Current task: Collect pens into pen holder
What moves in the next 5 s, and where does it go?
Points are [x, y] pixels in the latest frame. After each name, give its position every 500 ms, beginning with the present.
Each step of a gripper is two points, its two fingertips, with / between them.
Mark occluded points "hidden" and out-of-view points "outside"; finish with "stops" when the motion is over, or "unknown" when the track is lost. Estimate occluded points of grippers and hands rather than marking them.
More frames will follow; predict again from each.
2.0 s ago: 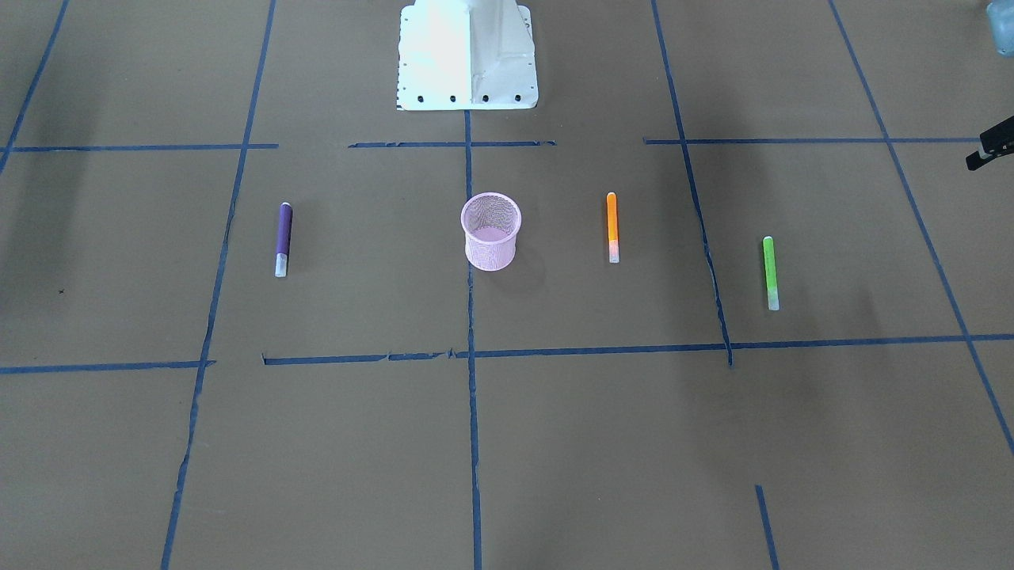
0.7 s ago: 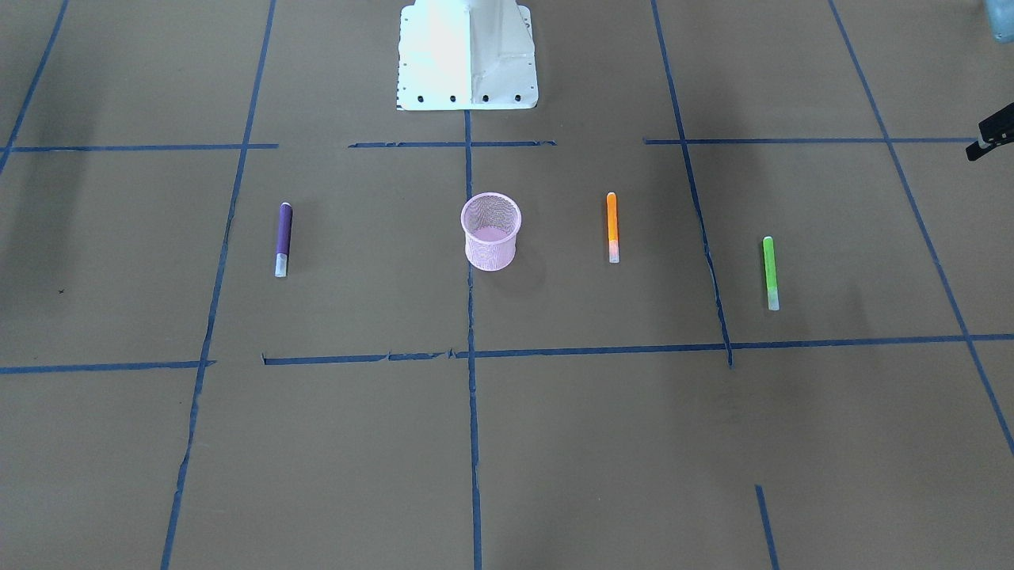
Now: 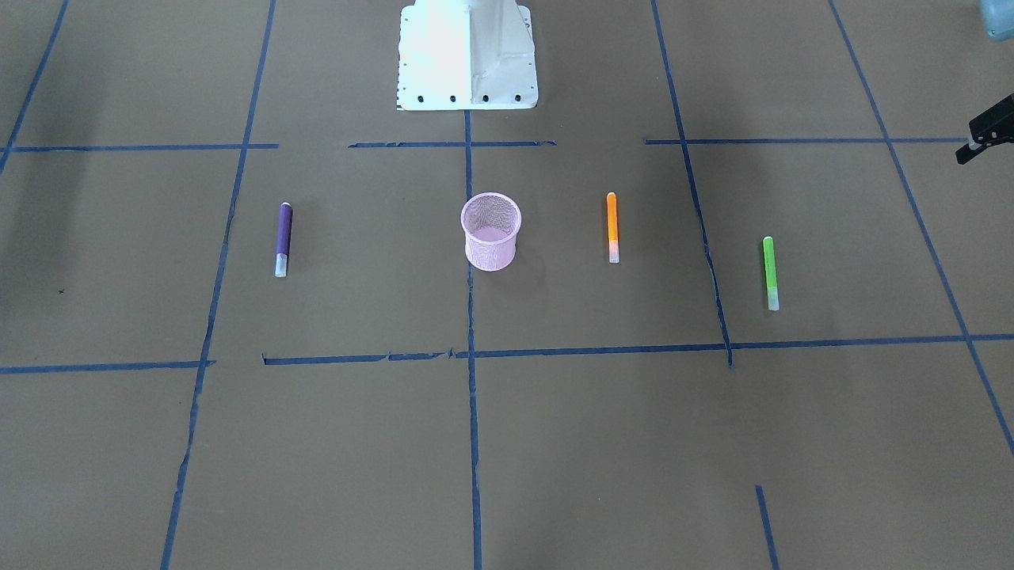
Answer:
green pen: [770, 272] [770, 272] [770, 272] [770, 272] [770, 272] [770, 272] [759, 271] [718, 264] [678, 258] [609, 238] [521, 209]
robot's left gripper: [1012, 174]/[957, 160] [913, 202]/[862, 184] [849, 248]/[797, 233] [801, 267]/[749, 259] [795, 278]/[745, 270] [791, 281]/[749, 275] [781, 281]/[758, 278] [769, 283]/[760, 281] [711, 273]/[701, 269] [583, 242]/[573, 236] [493, 211]/[482, 207]

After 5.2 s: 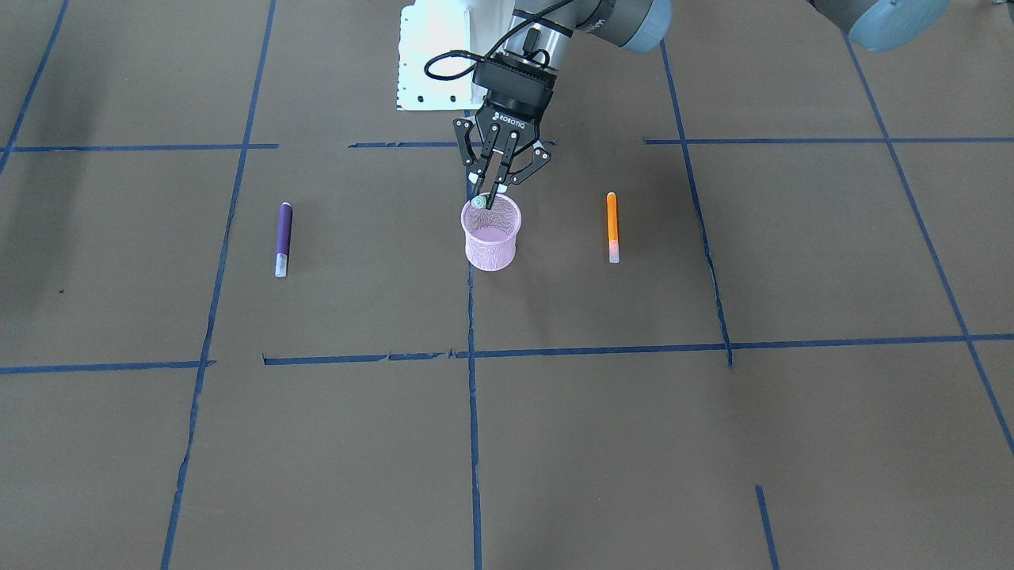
green pen: [482, 196] [485, 208] [488, 219] [491, 231] stops
robot's left gripper: [487, 208]/[476, 203] [495, 216]/[466, 205] [504, 204]/[448, 175] [581, 204]/[528, 173] [698, 199]/[646, 171] [713, 196]/[662, 169] stops

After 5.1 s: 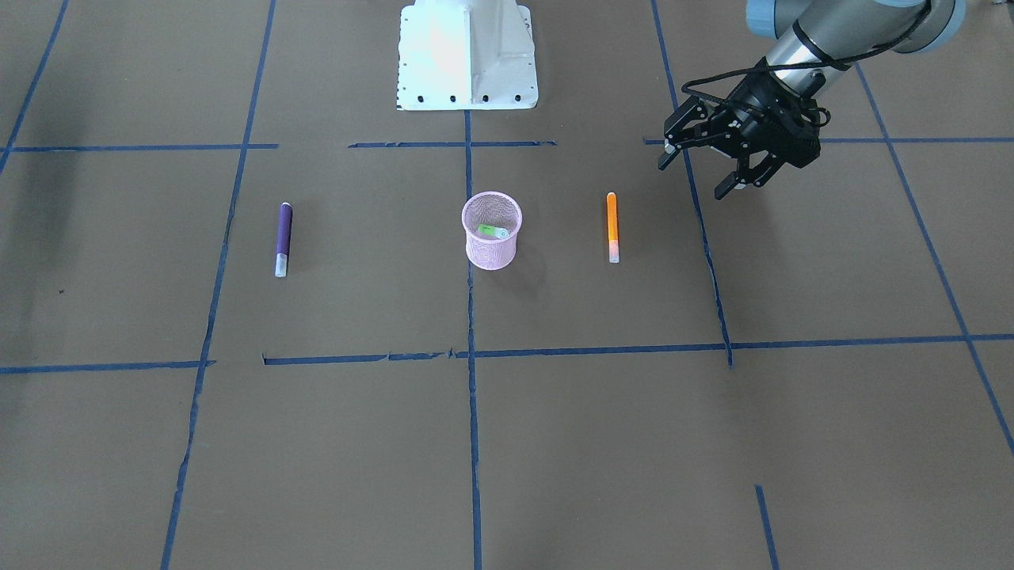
yellow pen: hidden hidden hidden [307, 204] [429, 181] [454, 196] [475, 212] [496, 228] [494, 230] stops
robot's left gripper: [714, 194]/[662, 167] [713, 195]/[661, 167] [711, 196]/[660, 169] [709, 198]/[658, 170] [710, 203]/[659, 176] [714, 207]/[662, 182] [713, 208]/[661, 183] [703, 220]/[652, 196] [639, 236]/[590, 215] [641, 243]/[590, 233] [640, 239]/[595, 232]
robot's right gripper: outside [60, 232]/[48, 238] [212, 217]/[201, 224] [313, 210]/[303, 216] [437, 182]/[426, 189] [468, 208]/[457, 213] [484, 214]/[472, 219] [497, 202]/[464, 217] [486, 177]/[428, 206] [437, 182]/[378, 211] [377, 207]/[318, 236]

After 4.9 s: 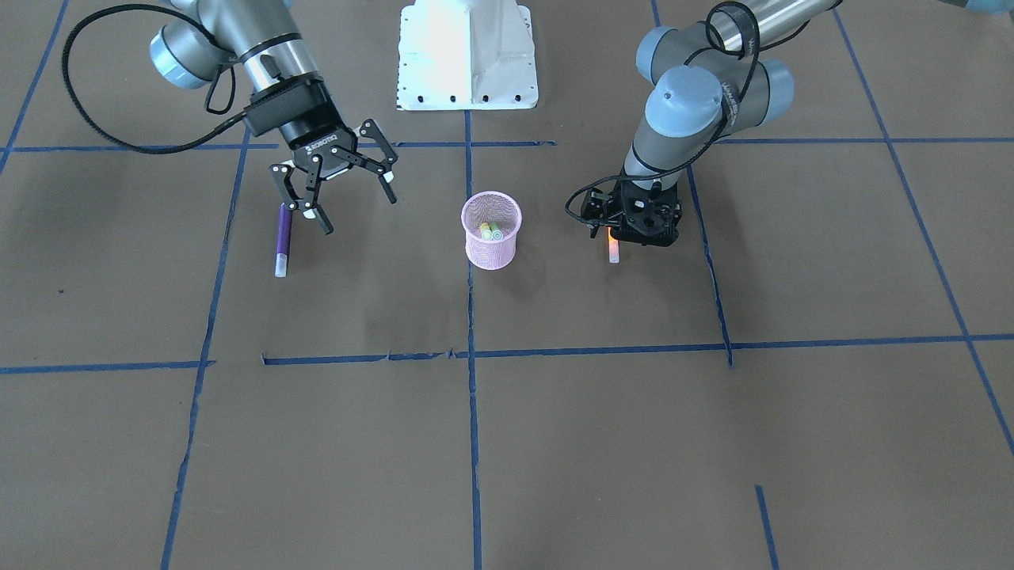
orange pen: [612, 226] [613, 226] [614, 226] [603, 223] [565, 213] [526, 203] [498, 188] [498, 207] [494, 219] [491, 228] [491, 228]
robot's left gripper: [642, 240]/[593, 232] [631, 240]/[601, 235] [626, 239]/[604, 236] [617, 238]/[608, 236] [580, 227]/[571, 225] [530, 213]/[520, 209] [501, 199]/[490, 195] [509, 220]/[499, 216] [515, 209]/[482, 193] [572, 211]/[521, 186] [685, 233]/[627, 215]
robot's right gripper: [394, 204]/[335, 233] [331, 210]/[272, 239] [270, 211]/[213, 241] [262, 211]/[205, 240] [235, 211]/[179, 238] [211, 216]/[154, 236] [210, 218]/[153, 237] [208, 222]/[151, 241] [206, 229]/[149, 246] [204, 240]/[148, 252] [243, 232]/[188, 240]

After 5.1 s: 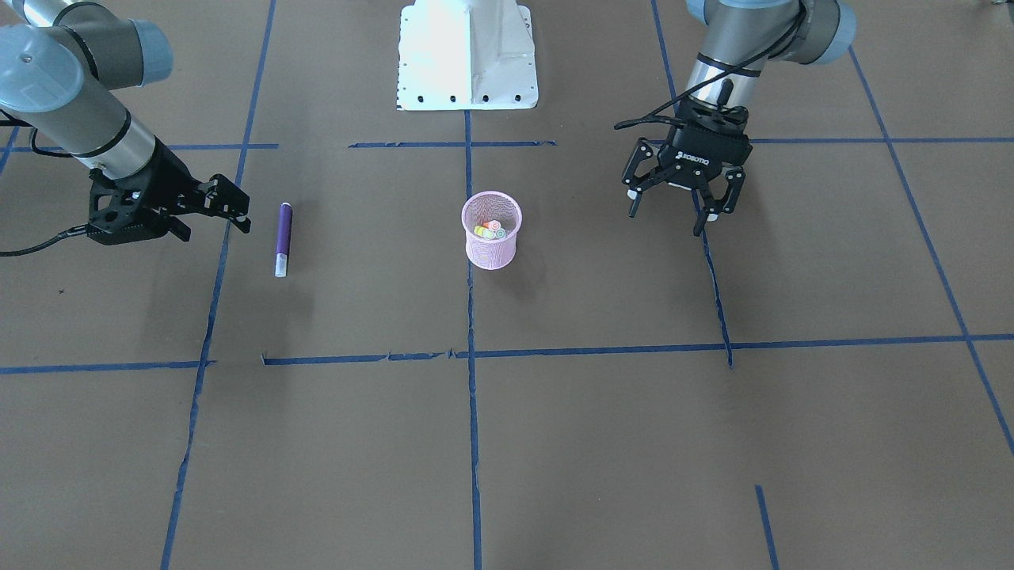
purple pen: [284, 239] [284, 239] [284, 239] [284, 239] [295, 235] [332, 222] [370, 208] [402, 199] [431, 192] [460, 186] [469, 201]
robot's left gripper: [693, 233]/[634, 215] [721, 225]/[662, 209] stops
robot's right gripper: [249, 230]/[194, 239] [293, 223]/[239, 231] [315, 232]/[266, 237] [308, 240]/[264, 243] [303, 244]/[267, 246] [292, 243]/[282, 244] [354, 216]/[343, 218] [434, 185]/[423, 187] [458, 187]/[447, 189] [471, 188]/[460, 191] [477, 189]/[457, 193]

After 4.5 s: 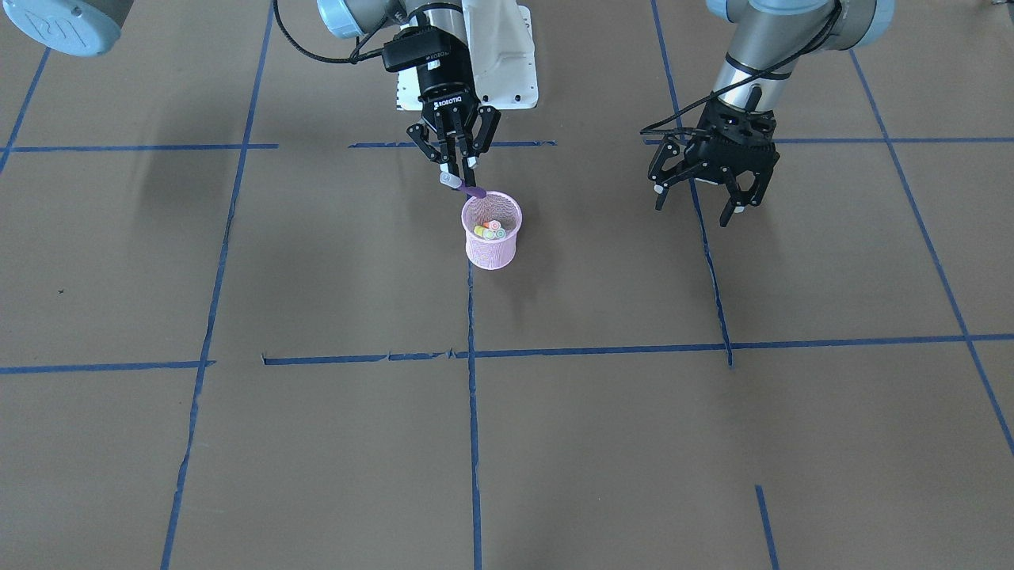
purple pen: [463, 185] [470, 202] [477, 219] [482, 231] stops
robot's left gripper: [720, 223]/[661, 208] [719, 222]/[660, 207] [720, 224]/[661, 209] [726, 229]/[668, 214] [779, 235]/[721, 220] [883, 237]/[819, 220] outside/[945, 201] outside/[986, 175] outside/[989, 160] stops
robot's right gripper: [471, 189]/[460, 191] [478, 188]/[455, 193] [494, 167]/[434, 182] [455, 168]/[393, 183] [363, 207]/[301, 219] [207, 229]/[139, 243] [4, 231]/outside outside outside outside outside

